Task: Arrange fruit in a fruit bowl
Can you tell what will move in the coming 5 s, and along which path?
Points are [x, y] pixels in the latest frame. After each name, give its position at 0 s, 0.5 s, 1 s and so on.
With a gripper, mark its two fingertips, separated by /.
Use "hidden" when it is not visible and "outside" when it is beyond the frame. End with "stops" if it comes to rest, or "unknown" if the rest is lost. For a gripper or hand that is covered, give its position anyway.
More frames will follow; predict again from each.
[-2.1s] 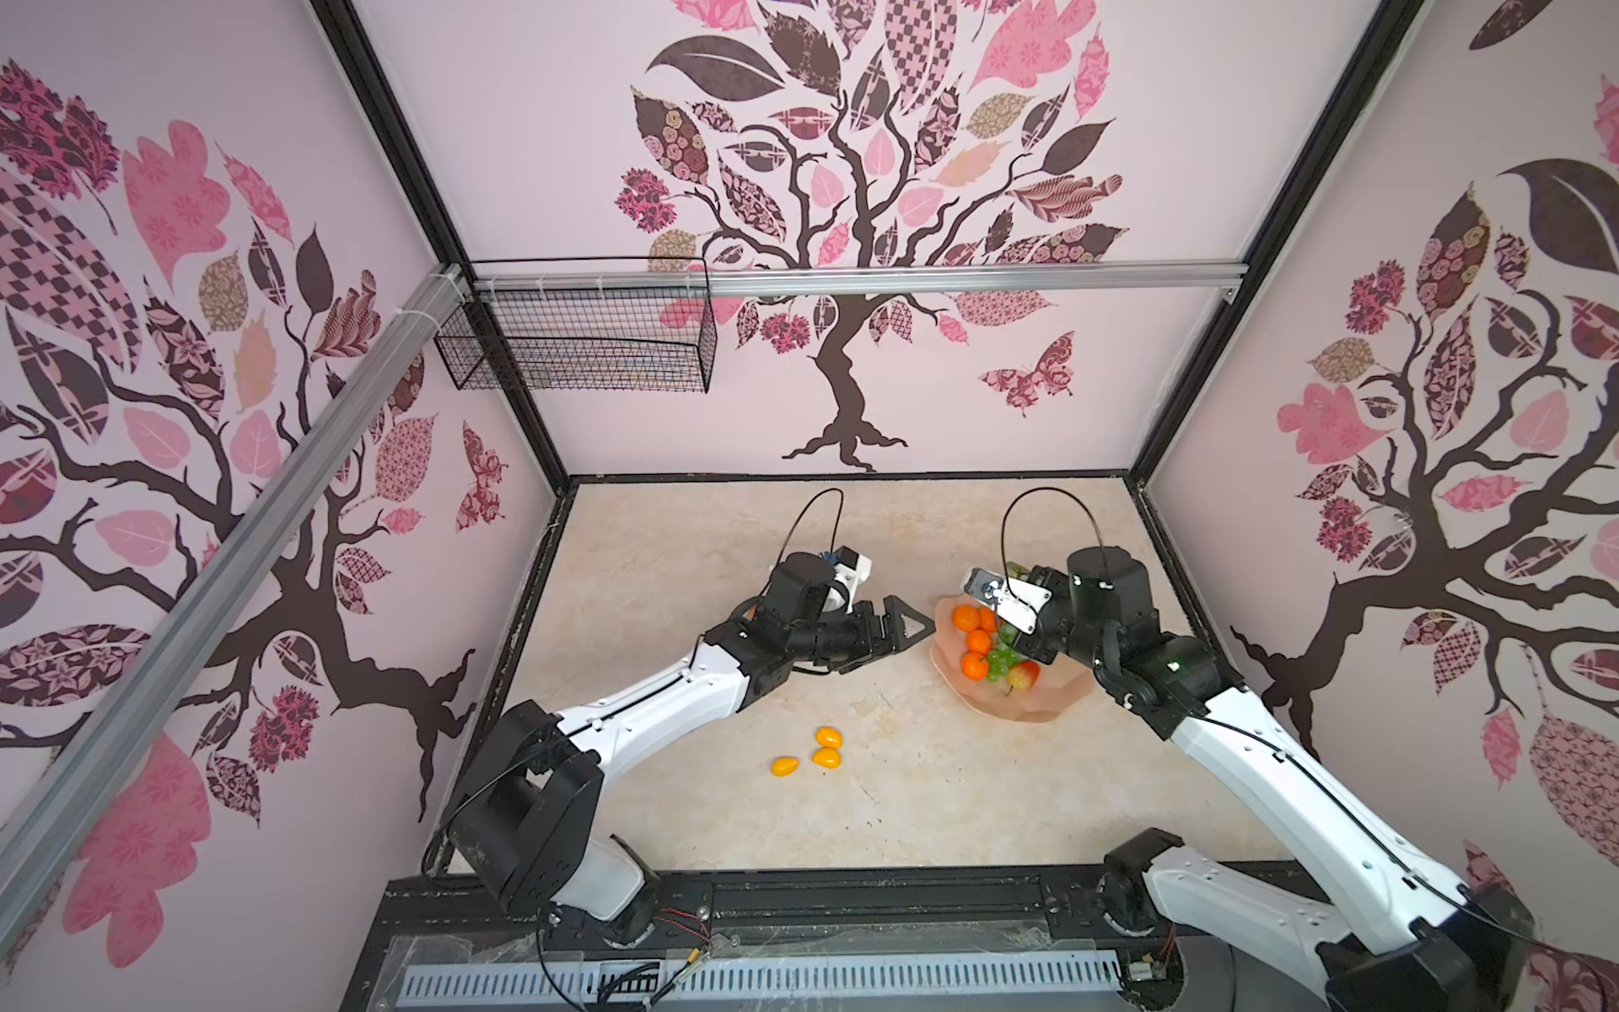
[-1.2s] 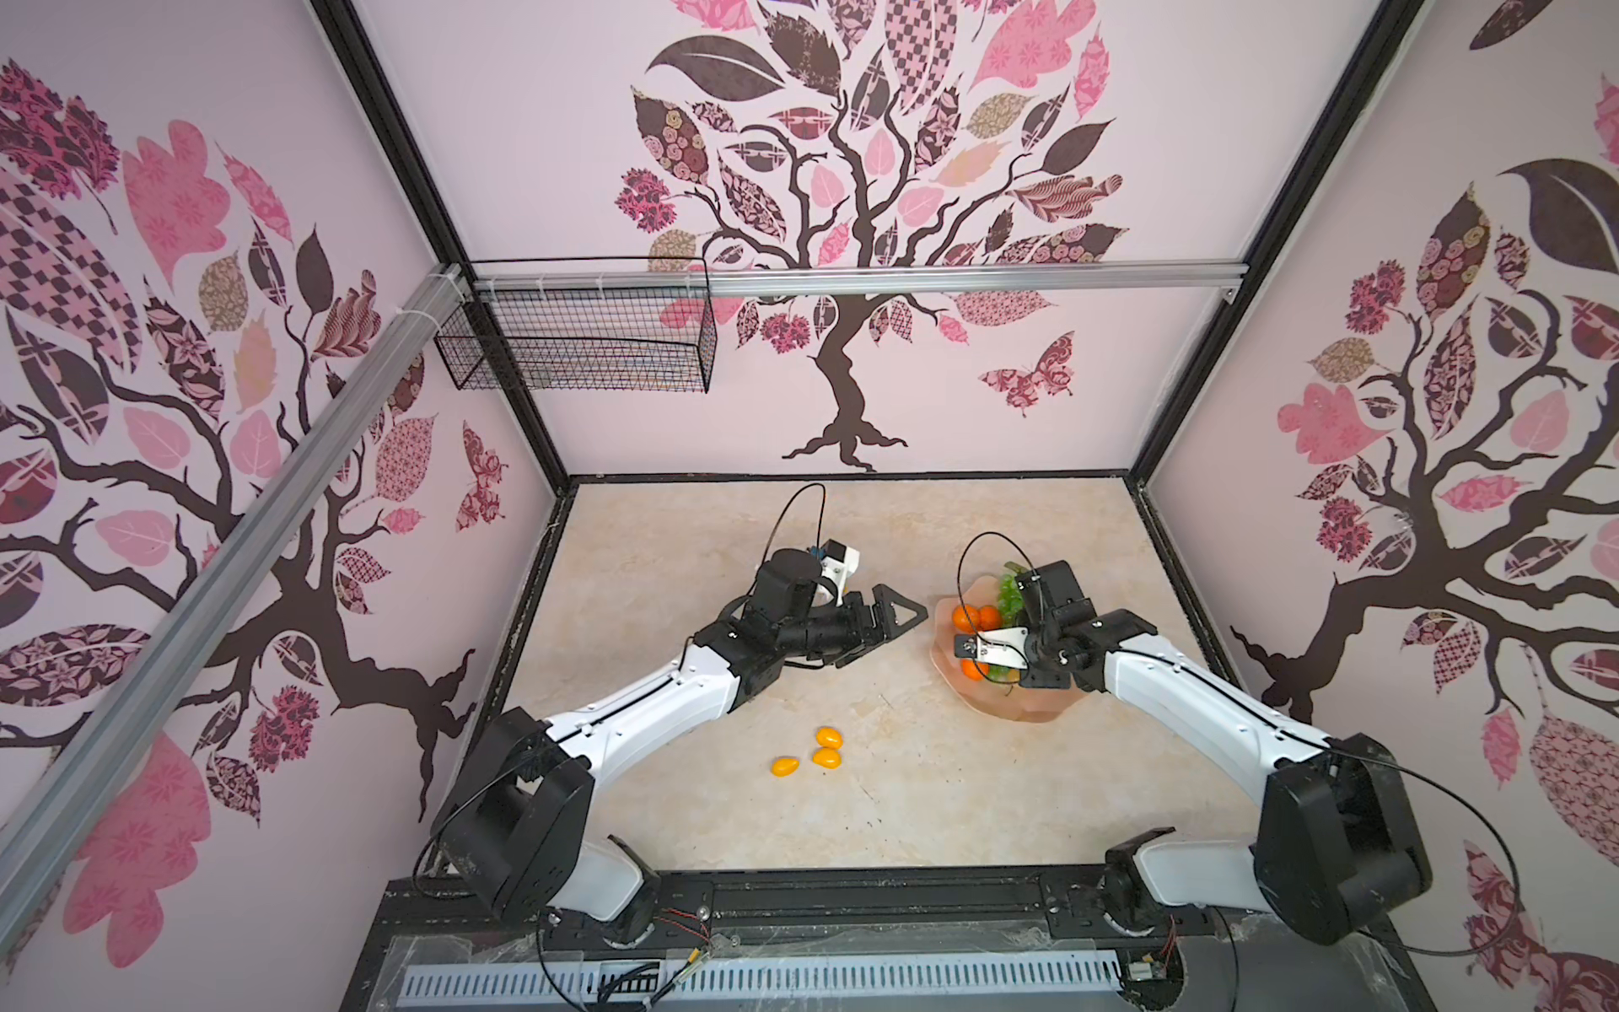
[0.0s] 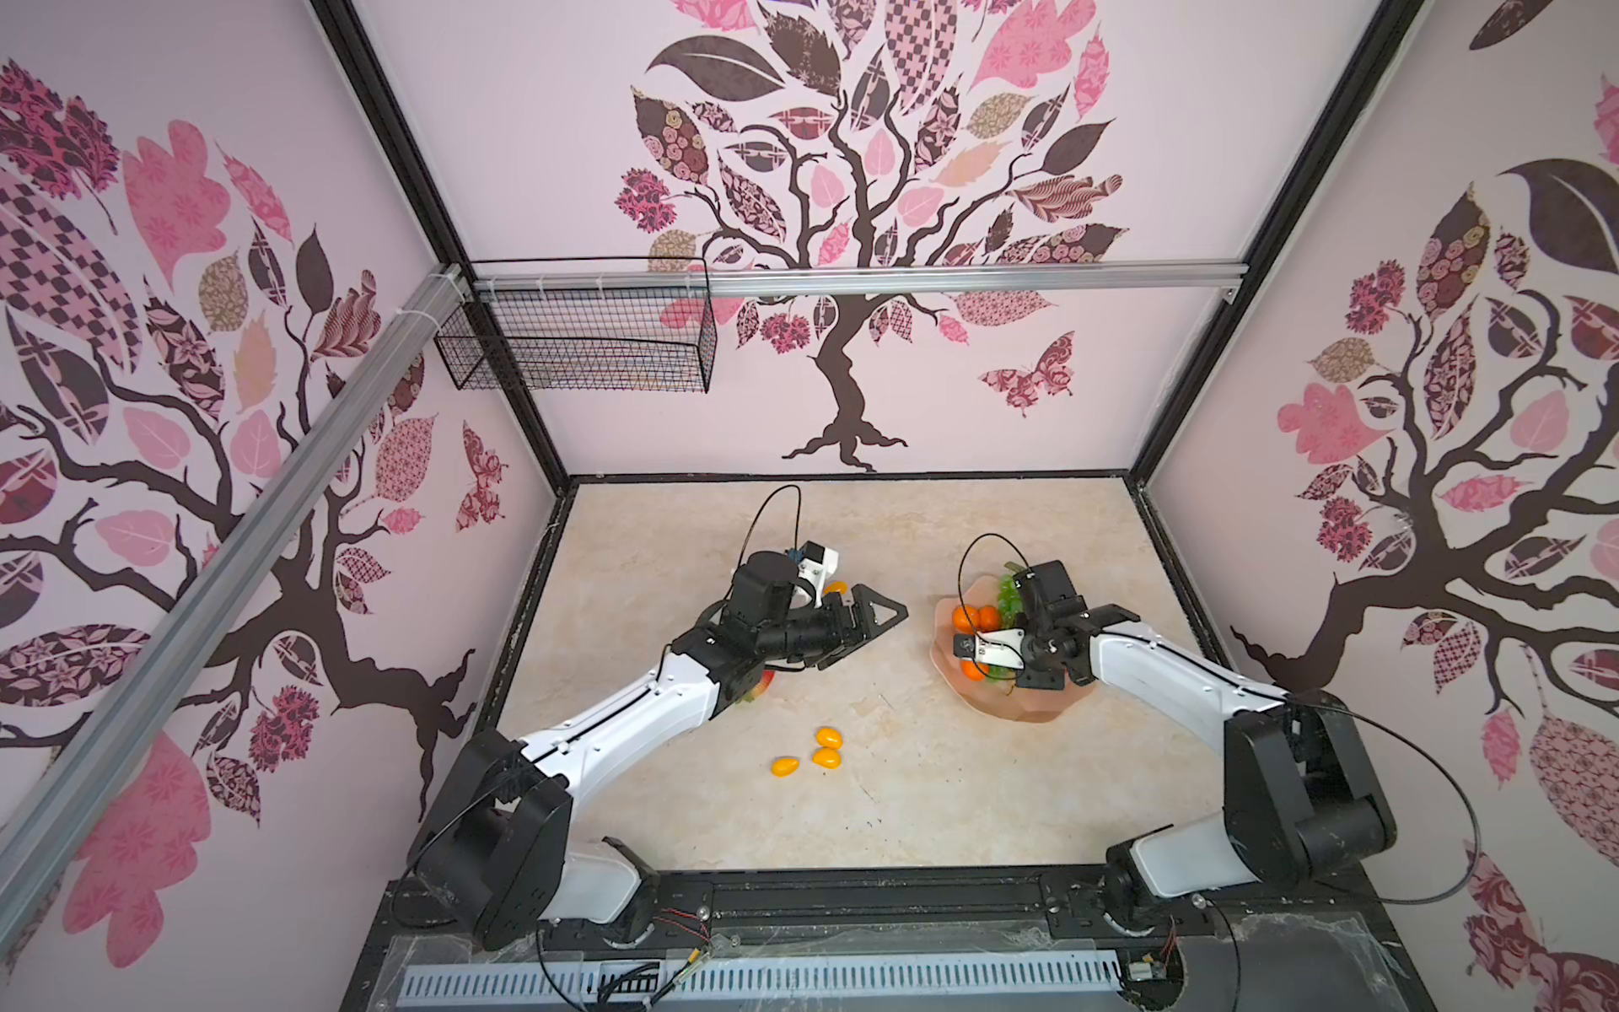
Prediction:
robot's left gripper: [868, 636]/[905, 612] [855, 642]/[895, 621] [785, 626]/[827, 601] [709, 637]/[747, 602] [658, 663]/[691, 619] [646, 685]/[671, 633] [640, 694]/[654, 635] stops
robot's right gripper: [1017, 661]/[1017, 653] [1005, 651]/[1012, 628] [973, 571]/[995, 560] [862, 620]/[882, 605] [763, 662]/[777, 638] [731, 710]/[732, 685] [740, 715]/[739, 693] [732, 711]/[730, 689] stops

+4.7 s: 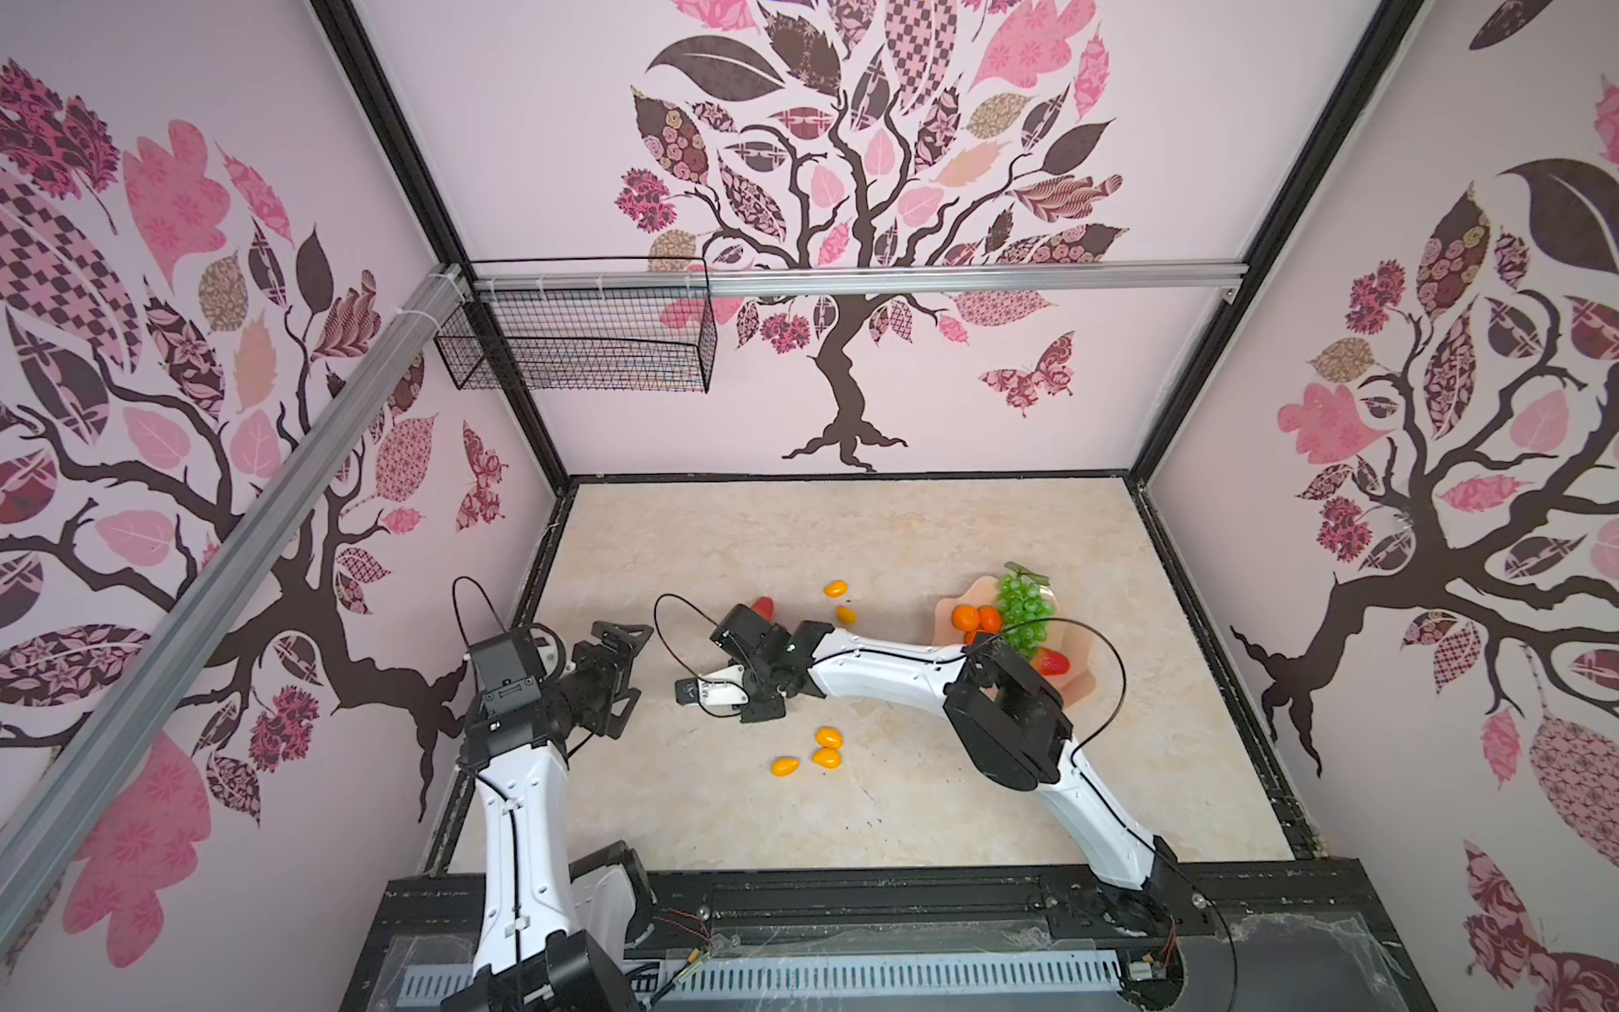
robot's left gripper: [637, 690]/[650, 629] [639, 690]/[651, 629] [645, 690]/[661, 631] [688, 674]/[714, 623] [779, 665]/[820, 629] [840, 654]/[887, 627] [892, 657]/[943, 640] [909, 656]/[964, 644] stops
robot's right gripper: [735, 702]/[734, 693] [734, 697]/[734, 696] [746, 694]/[746, 693] [801, 647]/[801, 646] [929, 624]/[929, 623] [988, 622]/[988, 621] [1013, 633]/[1013, 632] [1020, 612]/[1021, 611] [1028, 612]/[1029, 612] [1030, 618]/[1034, 612] [1027, 617]/[1048, 593]

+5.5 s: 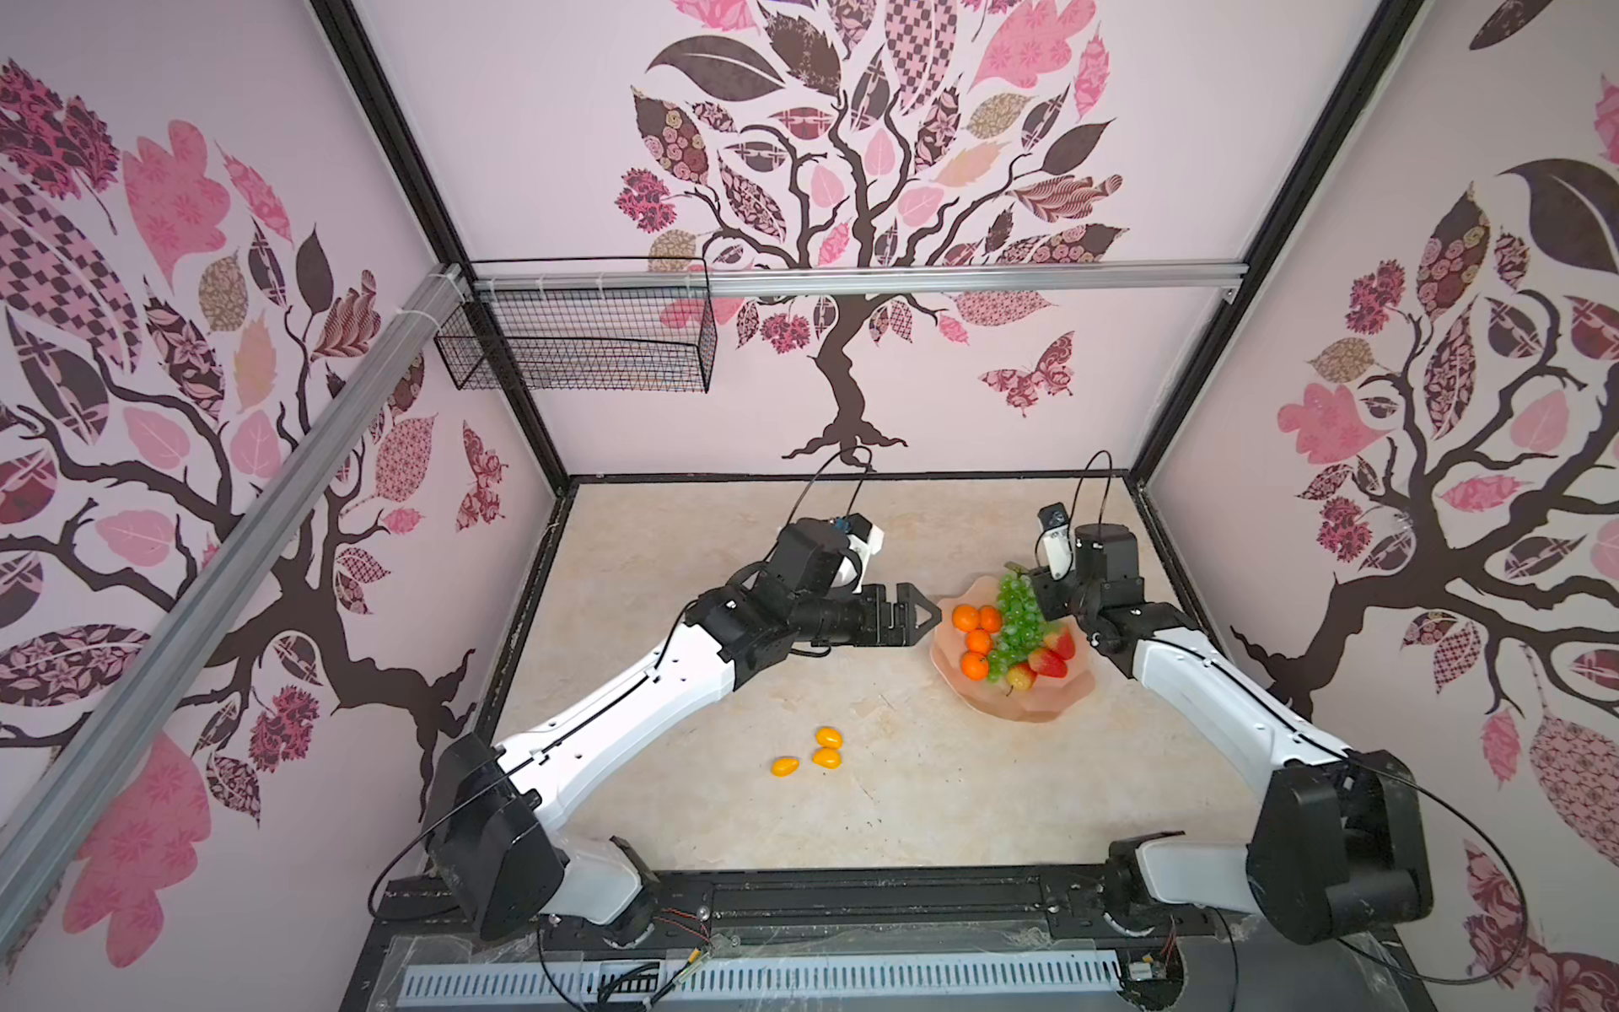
robot's left gripper: [881, 618]/[937, 615] [776, 614]/[829, 597] [709, 623]/[754, 591] [674, 641]/[717, 603] [643, 647]/[684, 602] [641, 655]/[677, 606] [642, 657]/[677, 608] [650, 664]/[684, 616] [677, 679]/[714, 634] [685, 681]/[722, 638] [709, 682]/[748, 643]
robot's right gripper: [1034, 573]/[1067, 562] [947, 561]/[1010, 555] [894, 582]/[954, 581] [833, 603]/[896, 596] [776, 607]/[836, 608] [744, 619]/[801, 618] [746, 626]/[802, 622] [756, 635]/[811, 631] [777, 643]/[811, 640] [792, 645]/[811, 645] [792, 644]/[808, 643]

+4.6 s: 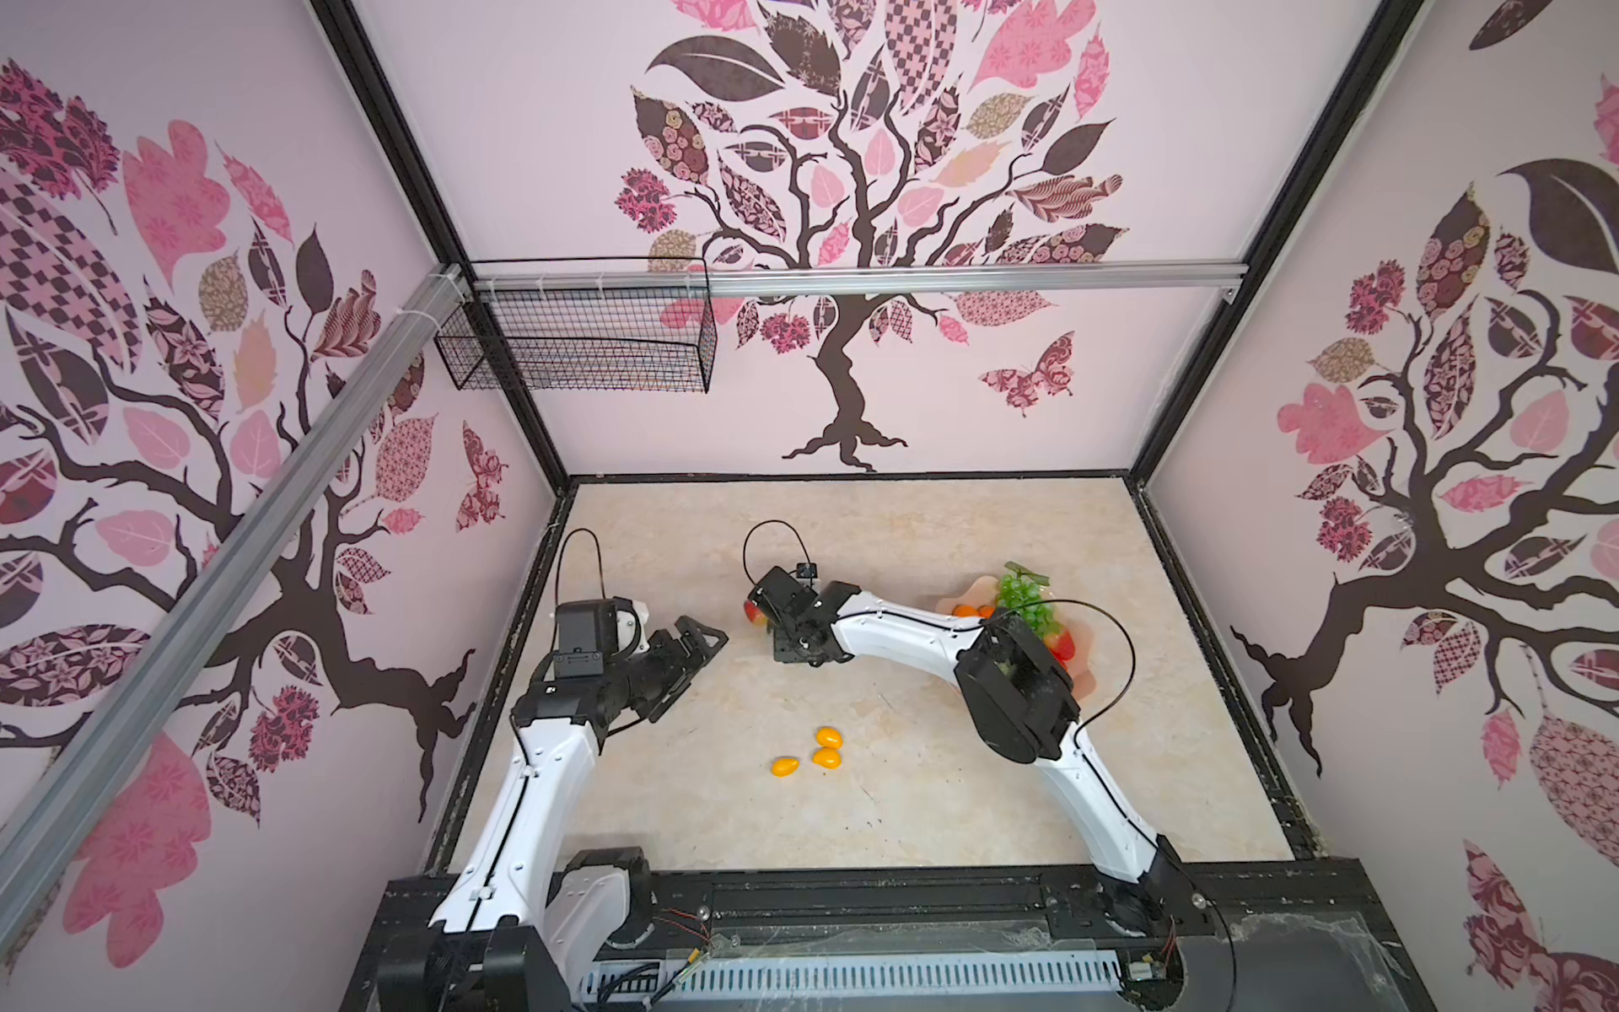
robot's left gripper: [689, 680]/[726, 638] [713, 683]/[752, 645] [713, 681]/[752, 641] [711, 679]/[750, 640] [731, 676]/[771, 644] [781, 686]/[826, 665] [857, 676]/[907, 669] [889, 654]/[940, 651] [918, 656]/[968, 660] stops
robot's right gripper: [793, 644]/[811, 644] [792, 643]/[807, 643] [792, 642]/[803, 642] [793, 644]/[794, 644] [810, 654]/[810, 653] [870, 647]/[871, 647] [981, 660]/[982, 660] [1030, 657]/[1031, 658] [1055, 676]/[1055, 677] [1044, 680]/[1049, 688] [1028, 655]/[1044, 682]

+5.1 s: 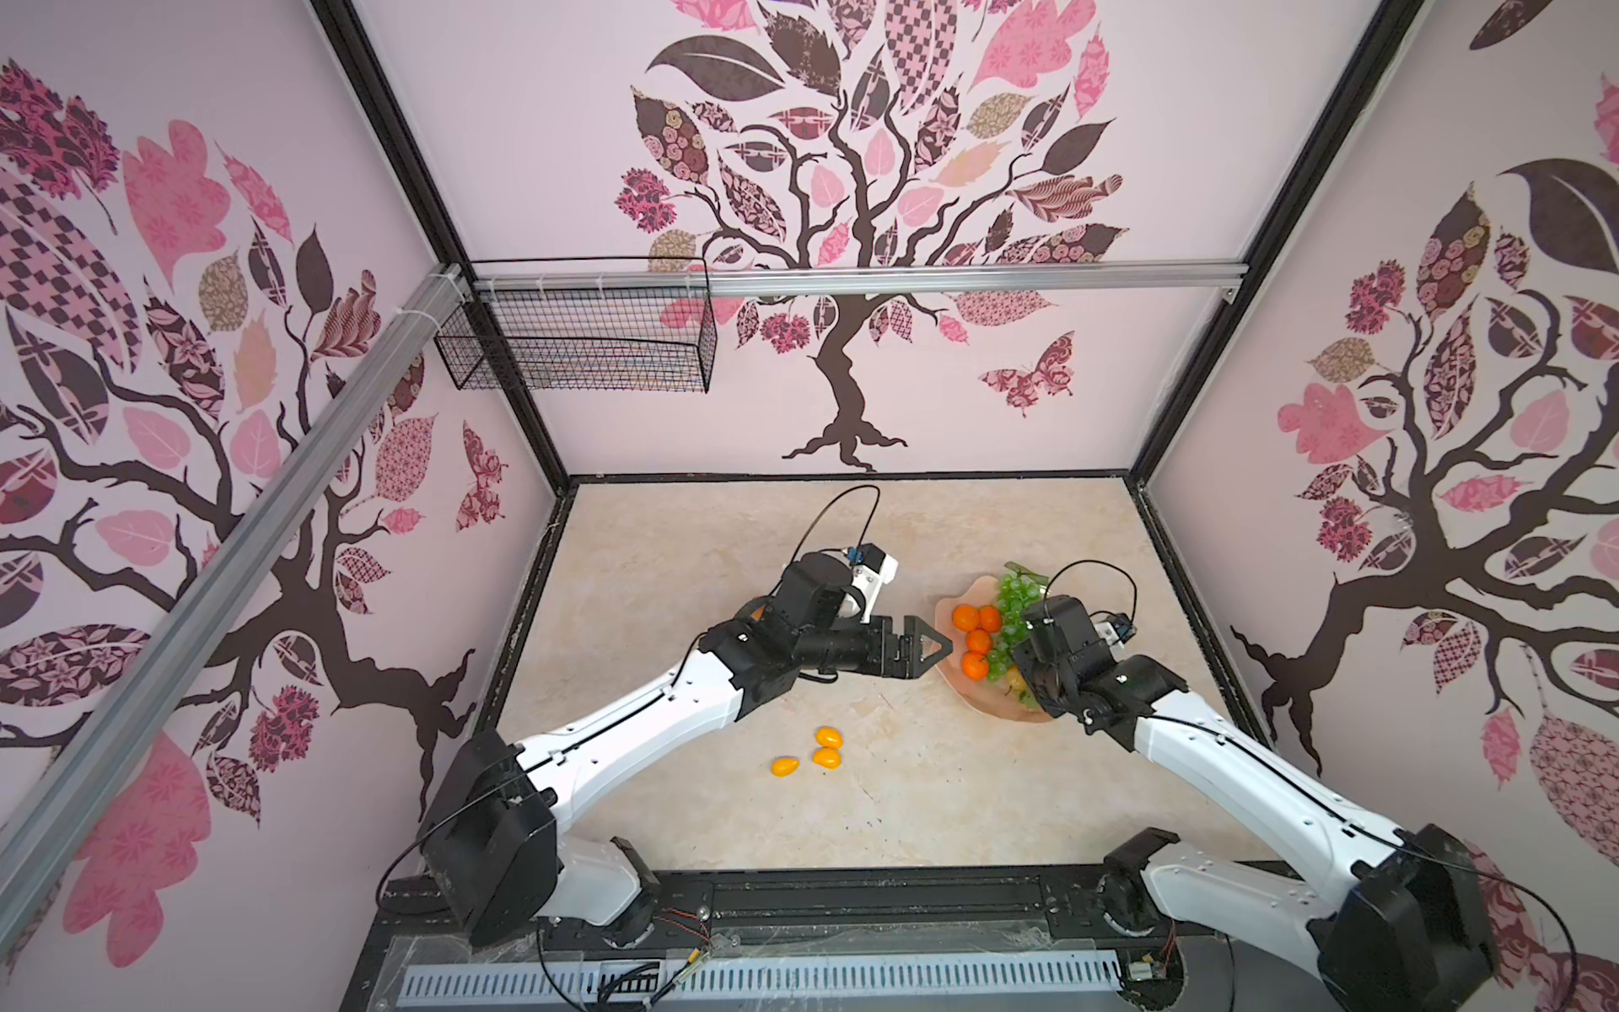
robot's left gripper: [899, 644]/[949, 647] [824, 626]/[875, 620] [715, 640]/[760, 612] [675, 652]/[711, 613] [663, 656]/[695, 613] [663, 655]/[694, 612] [663, 655]/[695, 612] [663, 655]/[695, 612] [663, 655]/[695, 611] [665, 653]/[696, 610] [706, 654]/[742, 622]
robot's right gripper: [1019, 643]/[1037, 671] [957, 618]/[982, 638] [852, 623]/[875, 633] [766, 632]/[789, 636] [743, 629]/[766, 631] [749, 633]/[772, 634] [750, 633]/[772, 635] [751, 630]/[770, 631] [758, 627]/[768, 628] [761, 627]/[762, 627] [789, 624]/[790, 624]

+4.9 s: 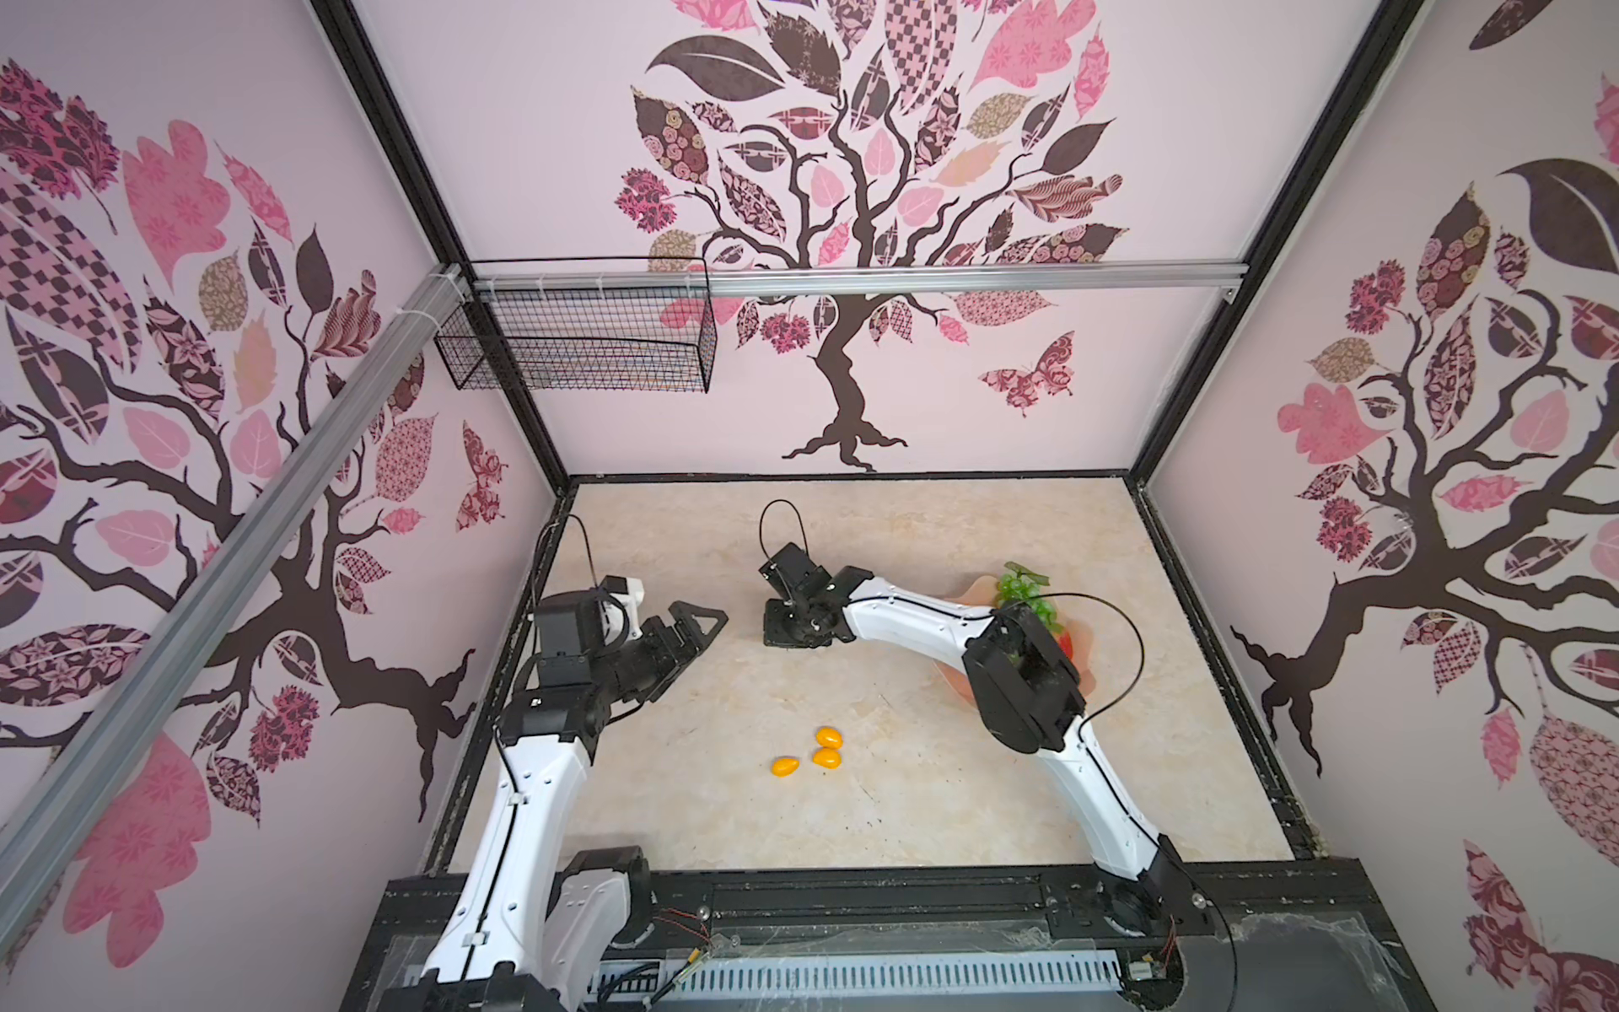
robot's left gripper: [691, 654]/[726, 618] [737, 653]/[776, 628] [807, 666]/[854, 654] [889, 668]/[942, 669] [919, 672]/[974, 677] [922, 677]/[977, 682] [922, 675]/[978, 680] [887, 629]/[941, 628] [814, 622]/[864, 608] [744, 625]/[787, 595] [717, 625]/[749, 585]
robot's right gripper: [779, 631]/[780, 631] [821, 618]/[821, 618] [928, 633]/[928, 634] [1003, 650]/[1003, 650] [1043, 671]/[1043, 671] [1046, 680]/[1048, 681] [1034, 678]/[1056, 689] [994, 637]/[1027, 650] [928, 633]/[960, 638] [852, 608]/[882, 604] [833, 609]/[857, 600]

